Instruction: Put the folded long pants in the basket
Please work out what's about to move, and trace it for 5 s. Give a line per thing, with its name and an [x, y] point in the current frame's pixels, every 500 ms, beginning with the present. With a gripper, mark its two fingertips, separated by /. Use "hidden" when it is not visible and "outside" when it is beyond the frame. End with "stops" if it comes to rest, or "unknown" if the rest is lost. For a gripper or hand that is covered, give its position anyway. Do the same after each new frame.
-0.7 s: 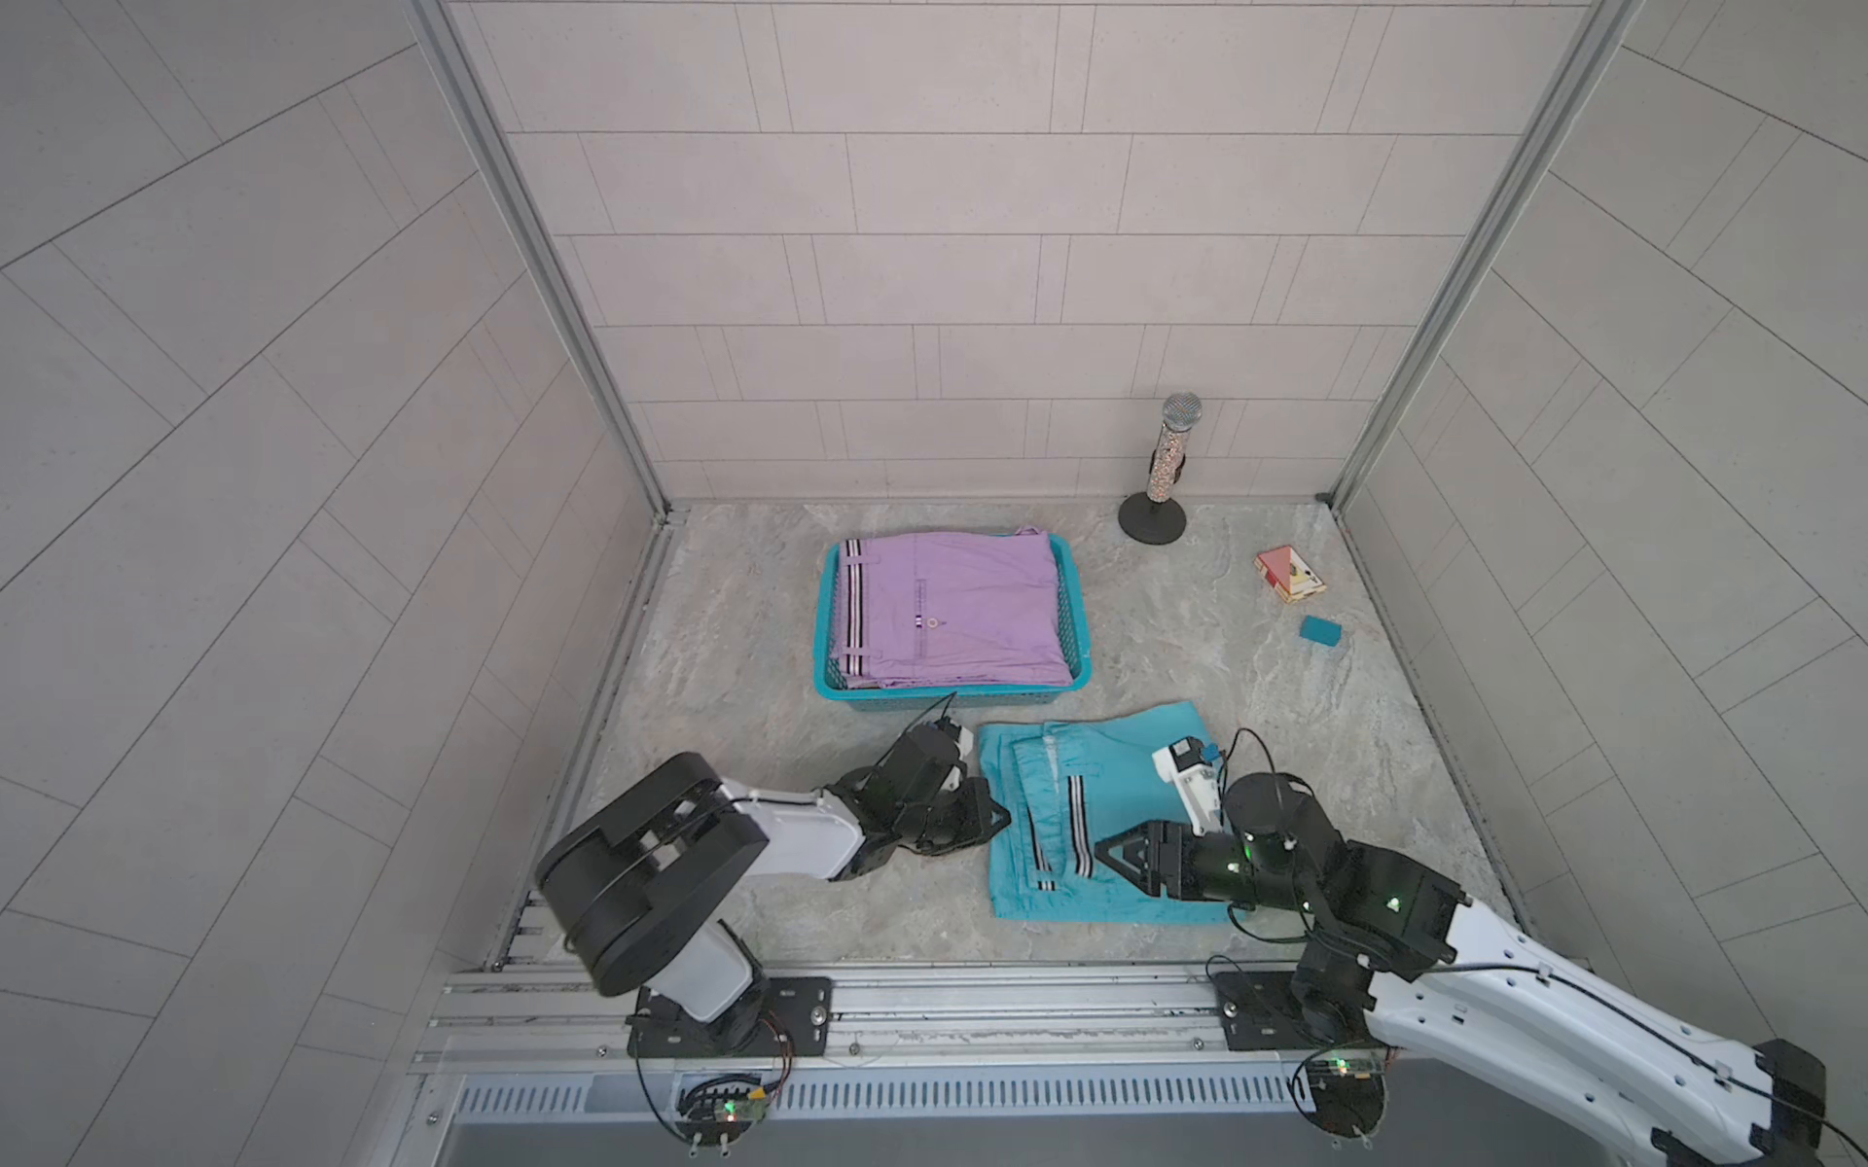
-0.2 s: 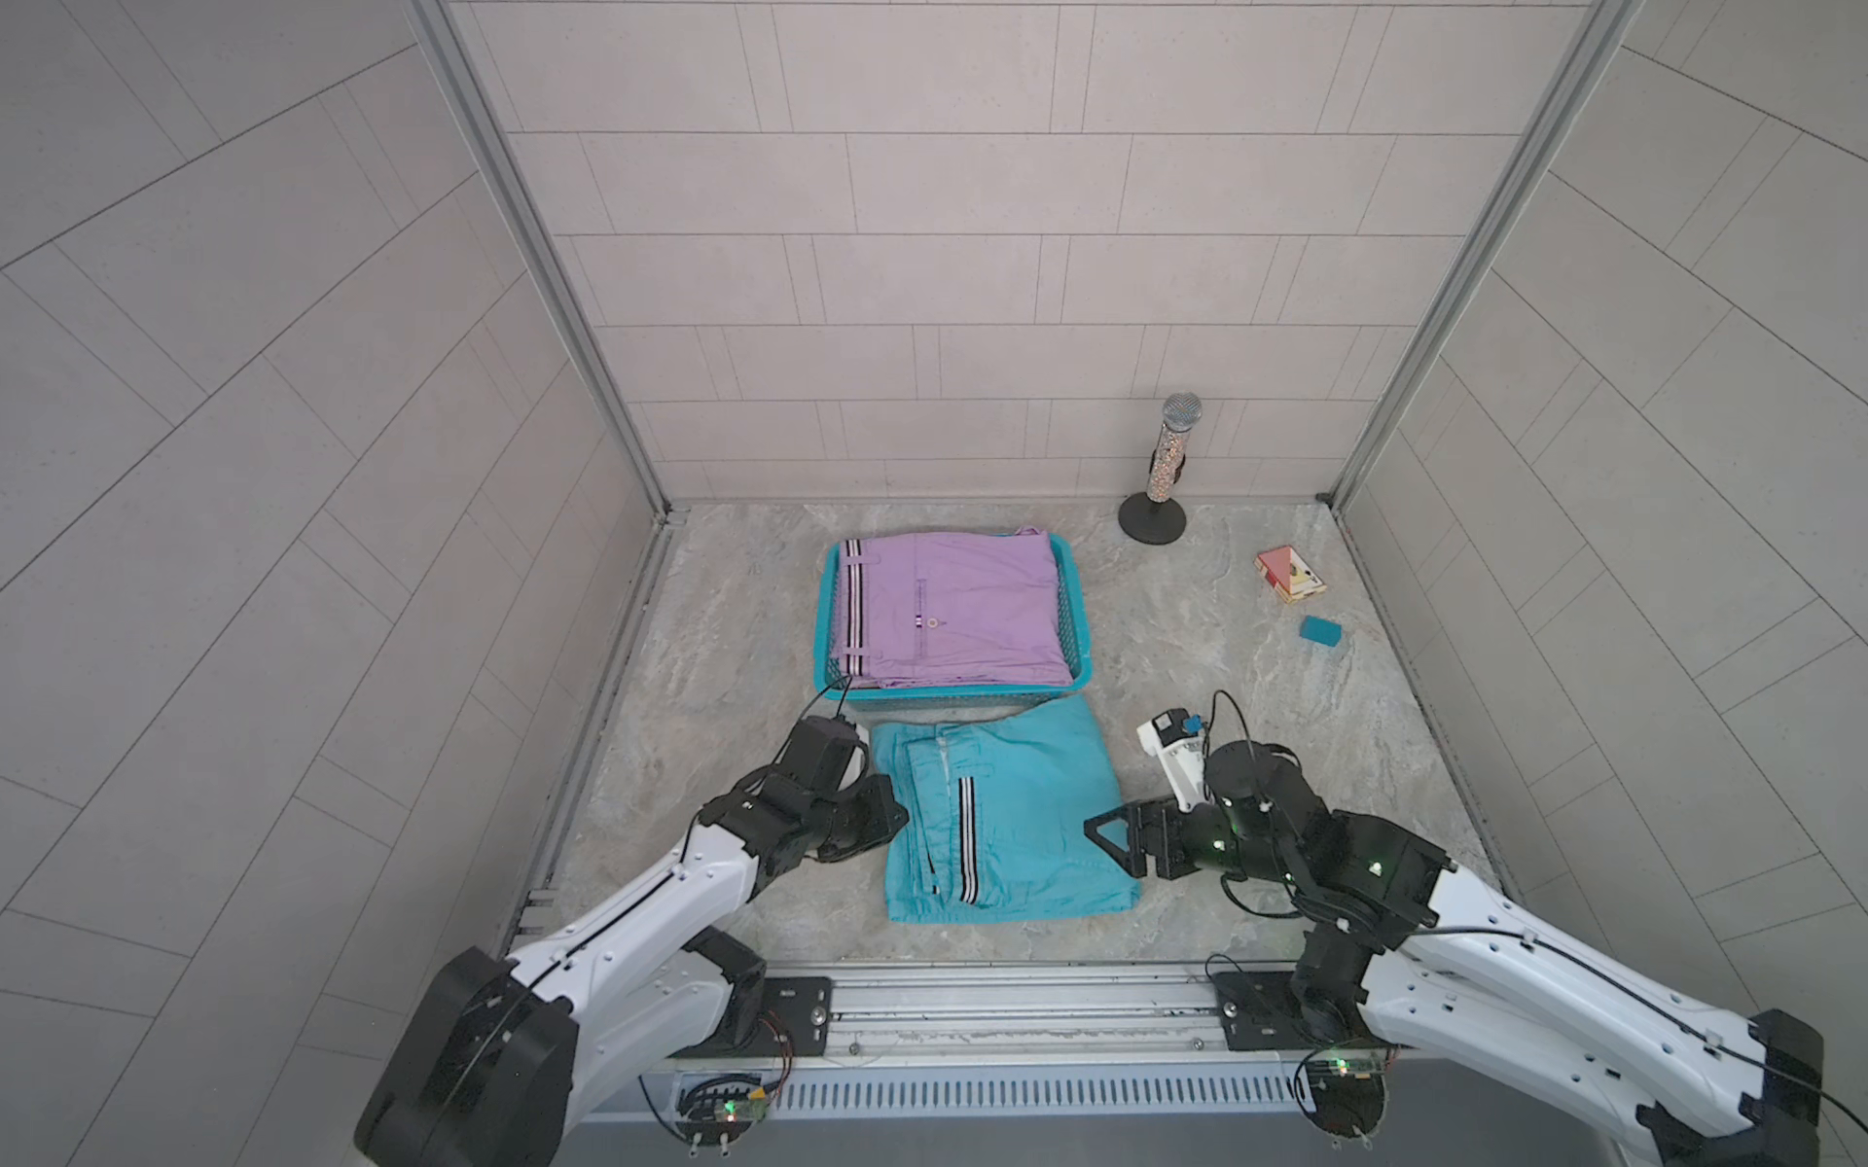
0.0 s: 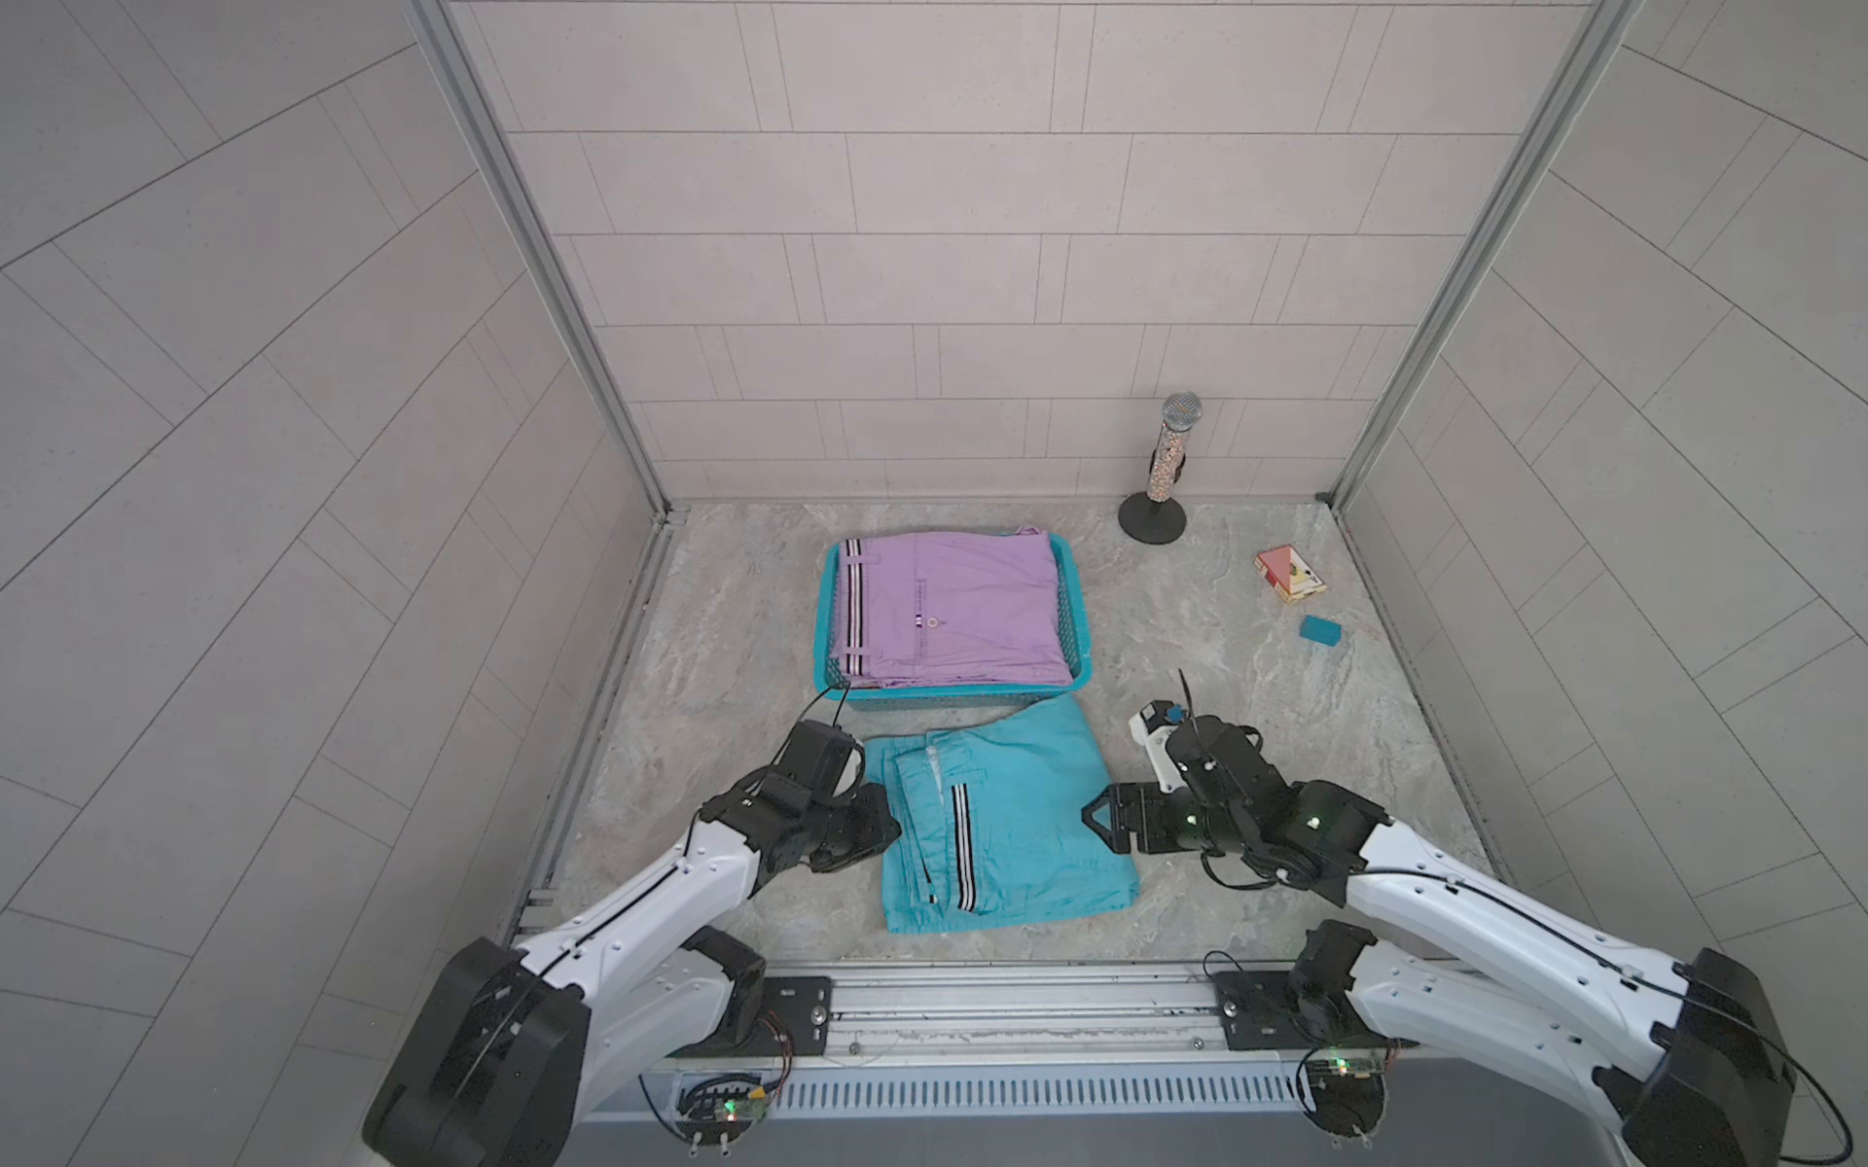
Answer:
folded turquoise pants: [1001, 817] [1001, 817] [999, 817] [1003, 787] [998, 699] [976, 609] [960, 598] [958, 608] [966, 618] [959, 615] [951, 613]
left gripper: [902, 829]/[896, 834] [902, 829]/[896, 834] [900, 829]/[894, 834] [906, 787]/[900, 792] [906, 692]/[900, 700] [895, 596]/[889, 605] [884, 585]/[879, 594] [878, 598]/[872, 607] [875, 602]/[869, 610] [865, 613]/[859, 619] [852, 609]/[846, 616]
right gripper: [1080, 811]/[1086, 820] [1053, 796]/[1057, 805] [1057, 791]/[1060, 800] [1064, 760]/[1067, 769] [1059, 675]/[1062, 683] [1025, 582]/[1030, 590] [1012, 575]/[1016, 583] [1016, 588]/[1020, 596] [1021, 599]/[1027, 605] stops

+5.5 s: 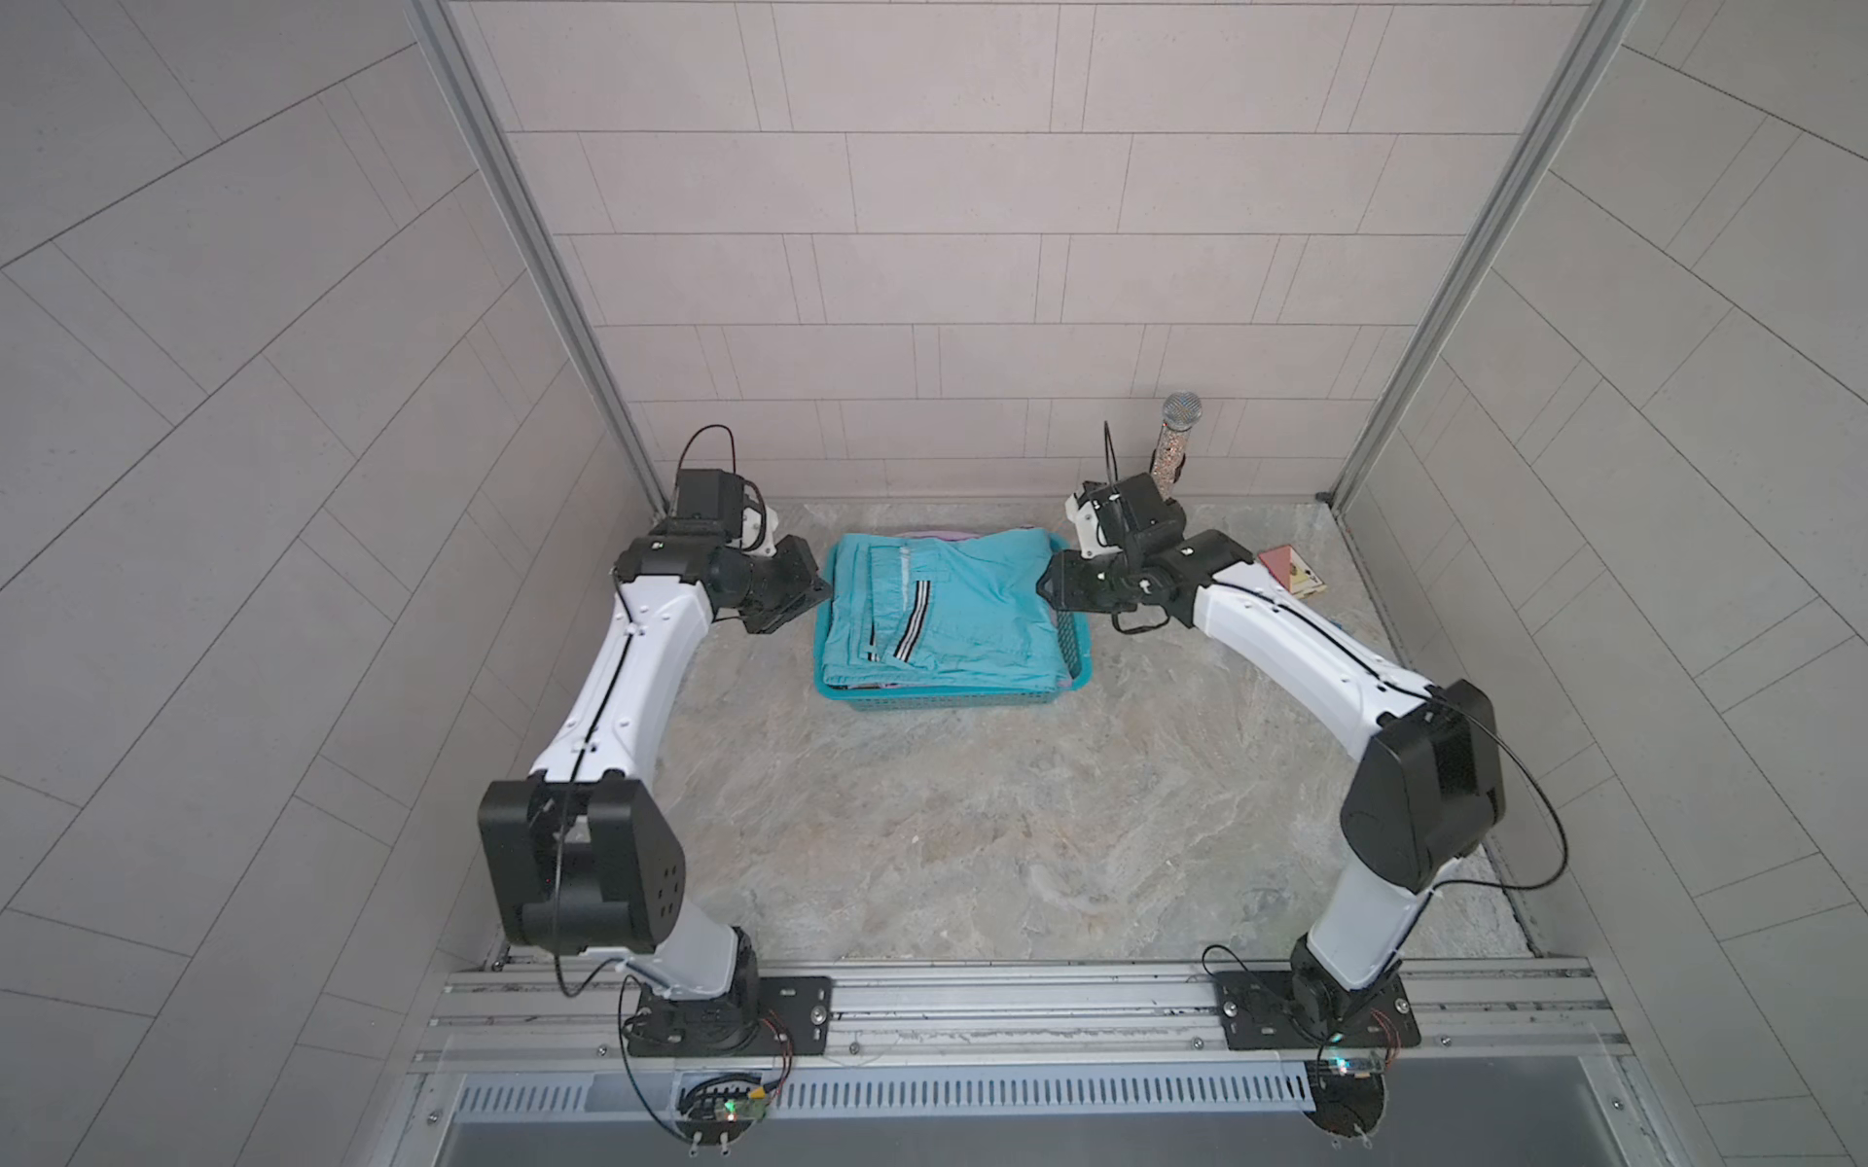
left gripper: [832, 586]/[826, 595] [861, 619]/[855, 628] [882, 627]/[877, 636] [880, 562]/[874, 573] [891, 567]/[884, 577] [866, 536]/[870, 562] [786, 602]/[811, 647] [745, 672]/[773, 714] [740, 665]/[769, 709] [768, 656]/[792, 703] [785, 651]/[806, 700]
right gripper: [1036, 586]/[1042, 595] [1020, 629]/[1026, 636] [1011, 649]/[1017, 656] [1017, 593]/[1023, 604] [1001, 570]/[1007, 580] [1034, 543]/[1041, 567] [1151, 604]/[1148, 651] [1218, 659]/[1211, 707] stops

